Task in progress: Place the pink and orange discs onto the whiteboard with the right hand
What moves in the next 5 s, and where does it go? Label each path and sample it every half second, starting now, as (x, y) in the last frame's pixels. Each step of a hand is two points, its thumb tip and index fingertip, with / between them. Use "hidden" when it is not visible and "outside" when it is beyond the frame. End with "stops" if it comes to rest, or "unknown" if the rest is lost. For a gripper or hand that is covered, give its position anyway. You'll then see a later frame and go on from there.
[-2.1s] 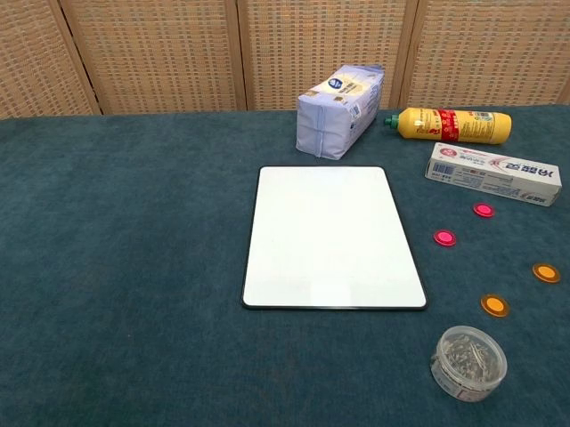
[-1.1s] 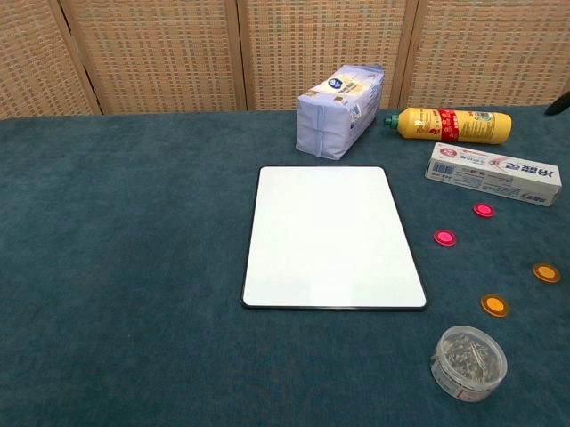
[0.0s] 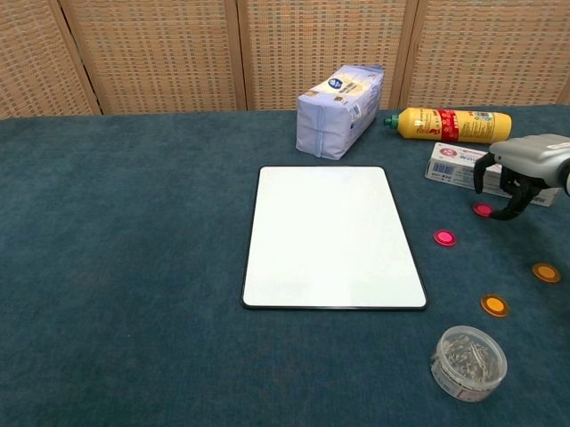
pink disc: (484, 210) (483, 212) (470, 209) (396, 187) (329, 199) (318, 213) stops
pink disc: (444, 238) (444, 238) (444, 238) (444, 238) (444, 238) (444, 238) (444, 238) (444, 238) (444, 238) (447, 238) (431, 223)
robot hand: (491, 215)/(478, 191) (491, 223)/(481, 201) (474, 218)/(467, 200) (399, 197)/(394, 180) (346, 194)/(336, 166) (402, 220)/(388, 188) (440, 238)/(427, 210) (442, 246)/(429, 220) (440, 251)/(428, 227) (442, 248)/(436, 232) (429, 235)/(420, 217)

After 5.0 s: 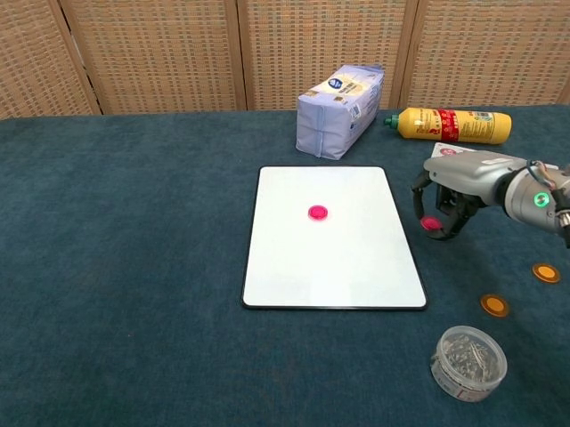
pink disc: (431, 223) (385, 200) (374, 209) stops
orange disc: (546, 272) (546, 272) (546, 272) (546, 272) (546, 272) (546, 272) (546, 272) (535, 265) (461, 234) (344, 213) (314, 238)
robot hand: (429, 235)/(420, 217) (383, 207)/(377, 190) (430, 213)/(415, 189) (496, 238)/(477, 212) (535, 270)/(513, 243) (547, 282)/(526, 256) (550, 285)/(533, 263) (539, 276)/(526, 255) (463, 246)/(453, 225) (347, 220)/(336, 194) (354, 237)/(331, 186)

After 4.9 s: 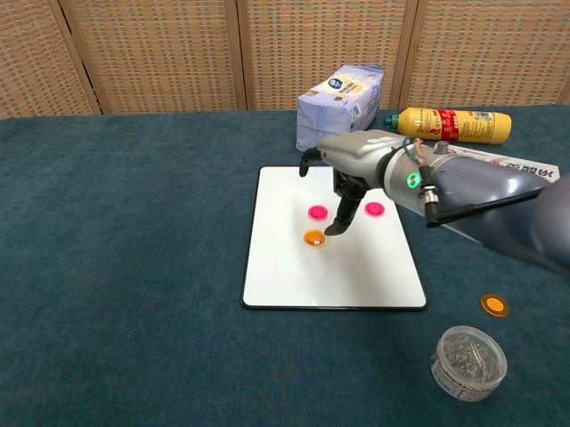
orange disc: (495, 305) (495, 305) (495, 305) (495, 305) (495, 305) (495, 305) (497, 305) (485, 292) (401, 223) (363, 230) (367, 230)
robot hand: (326, 233)/(302, 175) (464, 254)/(445, 227) (509, 291)/(488, 262) (503, 311)/(482, 282) (495, 319)/(473, 289) (493, 324)/(471, 295) (492, 319)/(481, 298) (481, 307)/(470, 285) (395, 238)/(388, 218) (358, 243)/(353, 225) (361, 242)/(357, 225)

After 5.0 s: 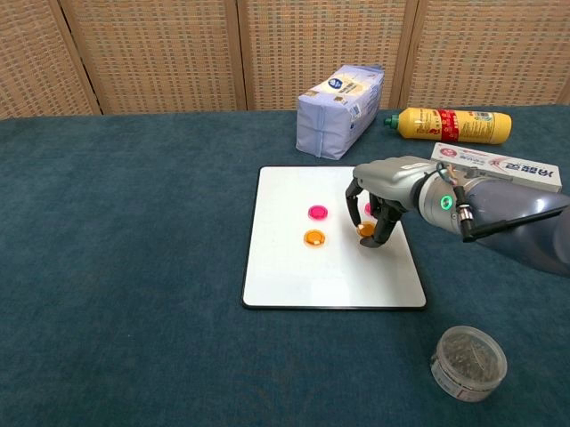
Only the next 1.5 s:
robot hand: (361, 242)/(357, 225) (368, 219)/(353, 191) outside outside

